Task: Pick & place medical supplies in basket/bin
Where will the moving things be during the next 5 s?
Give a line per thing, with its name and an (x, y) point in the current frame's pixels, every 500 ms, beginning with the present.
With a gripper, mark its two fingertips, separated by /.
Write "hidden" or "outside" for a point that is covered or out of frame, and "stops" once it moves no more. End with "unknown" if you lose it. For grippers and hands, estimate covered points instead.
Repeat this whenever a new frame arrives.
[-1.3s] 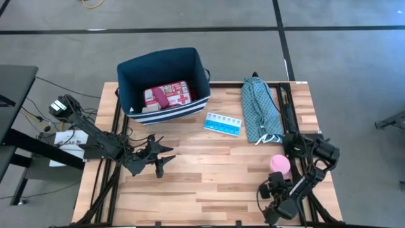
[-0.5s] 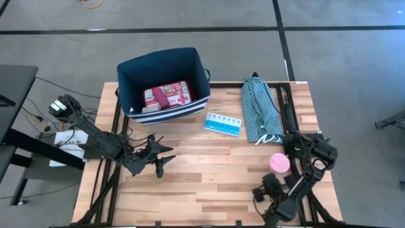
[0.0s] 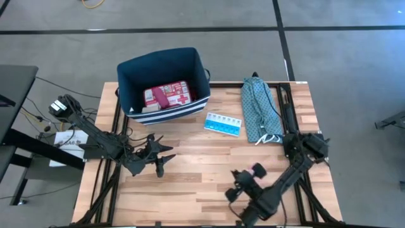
pink-lidded bottle: (252, 174) (233, 146) (214, 118) (195, 91) hidden hidden (189, 97) stops
robot's right gripper: (232, 170)/(232, 170) (208, 126)/(208, 126) (187, 69)/(187, 68) (191, 66)/(191, 66) (193, 72)/(194, 71) (192, 77)/(195, 75) (194, 97)/(196, 92) (218, 119)/(222, 112) (229, 121)/(233, 115) (225, 116)/(226, 114) (228, 121)/(228, 121)

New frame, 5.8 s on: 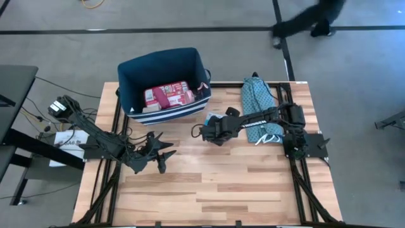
blue and white pill organizer: (223, 124) (223, 124) (222, 127) (218, 144) (213, 169) (212, 167) (214, 166) (220, 165) (226, 164) stops
robot's left gripper: (174, 145)/(177, 150) (174, 145)/(177, 150) (174, 145)/(177, 150) (174, 145)/(177, 150) (175, 148)/(177, 154) (175, 143)/(177, 148) (187, 150)/(188, 154) (203, 153)/(203, 153) (205, 145)/(205, 145) (215, 146)/(215, 146) (216, 140)/(216, 140)
robot's right gripper: (224, 124)/(224, 124) (220, 123)/(220, 123) (222, 124)/(222, 124) (216, 145)/(216, 145) (215, 172)/(215, 172) (221, 186)/(221, 186) (224, 184)/(224, 184) (235, 176)/(235, 176) (238, 179)/(238, 179) (230, 187)/(230, 187) (227, 186)/(227, 186)

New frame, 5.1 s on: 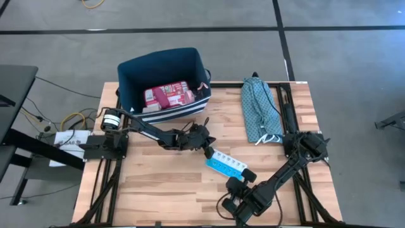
blue and white pill organizer: (227, 165) (227, 165) (227, 166) (227, 168) (227, 171) (228, 176) stops
robot's left gripper: (215, 139)/(215, 139) (215, 143)/(215, 143) (215, 144)/(215, 144) (219, 147)/(219, 147) (215, 162)/(215, 162) (211, 179)/(211, 179) (214, 185)/(214, 185) (214, 177)/(214, 177) (221, 175)/(221, 175) stops
robot's right gripper: (228, 185)/(228, 185) (227, 189)/(227, 189) (229, 192)/(229, 192) (238, 185)/(238, 185) (239, 178)/(239, 178) (235, 169)/(235, 169) (233, 172)/(233, 172) (244, 192)/(244, 192) (257, 193)/(257, 193) (241, 190)/(241, 190) (229, 189)/(229, 189)

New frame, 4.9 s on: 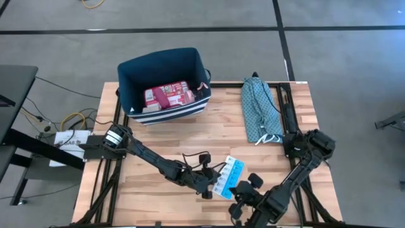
robot's left gripper: (220, 175)/(220, 175) (226, 171)/(226, 171) (229, 162)/(229, 162) (224, 165)/(224, 165) (224, 166)/(224, 166) (223, 167)/(223, 167) (215, 165)/(215, 165) (209, 167)/(209, 167) (212, 176)/(212, 176) (216, 169)/(216, 169) (219, 168)/(219, 168)
robot's right gripper: (229, 189)/(229, 189) (239, 179)/(239, 179) (257, 165)/(257, 165) (249, 173)/(249, 173) (242, 182)/(242, 182) (237, 187)/(240, 186) (233, 183)/(239, 181) (229, 181)/(234, 180) (230, 174)/(235, 173) (229, 178)/(233, 176) (229, 180)/(233, 177)

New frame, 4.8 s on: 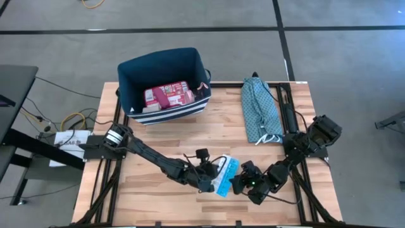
blue and white pill organizer: (225, 175) (225, 175) (224, 177) (221, 177) (220, 177) (220, 177) (221, 175) (223, 175) (225, 176) (219, 151) (209, 121)
robot's left gripper: (218, 166)/(218, 166) (218, 171)/(218, 171) (216, 170)/(216, 170) (216, 171)/(216, 171) (211, 171)/(211, 171) (210, 172)/(210, 172) (210, 176)/(210, 176) (212, 175)/(212, 175) (213, 176)/(213, 176) (201, 167)/(201, 167) (177, 146)/(177, 146)
robot's right gripper: (229, 180)/(233, 177) (229, 180)/(233, 178) (228, 182)/(233, 179) (225, 181)/(232, 178) (224, 180)/(230, 178) (222, 177)/(229, 175) (217, 171)/(223, 169) (217, 173)/(223, 171) (218, 175)/(221, 173) (212, 168)/(215, 165) (200, 150)/(203, 145)

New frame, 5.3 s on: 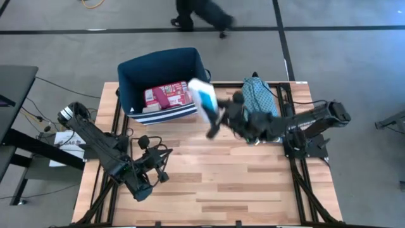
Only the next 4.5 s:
blue and white pill organizer: (203, 100) (192, 73) (173, 78) (159, 83) stops
robot's left gripper: (173, 149)/(173, 149) (173, 150)/(173, 150) (173, 150)/(173, 150) (172, 149)/(172, 149) (160, 127)/(160, 127) (133, 104)/(133, 104) (150, 130)/(150, 130) (129, 127)/(129, 127) (123, 136)/(123, 136) (138, 143)/(138, 143)
robot's right gripper: (202, 107)/(207, 101) (192, 73)/(197, 68) (169, 78)/(174, 73) (165, 80)/(171, 71) (182, 78)/(187, 64) (236, 104)/(239, 90) (257, 116)/(262, 104) (266, 126)/(269, 115) (271, 128)/(271, 117) (277, 133)/(275, 121)

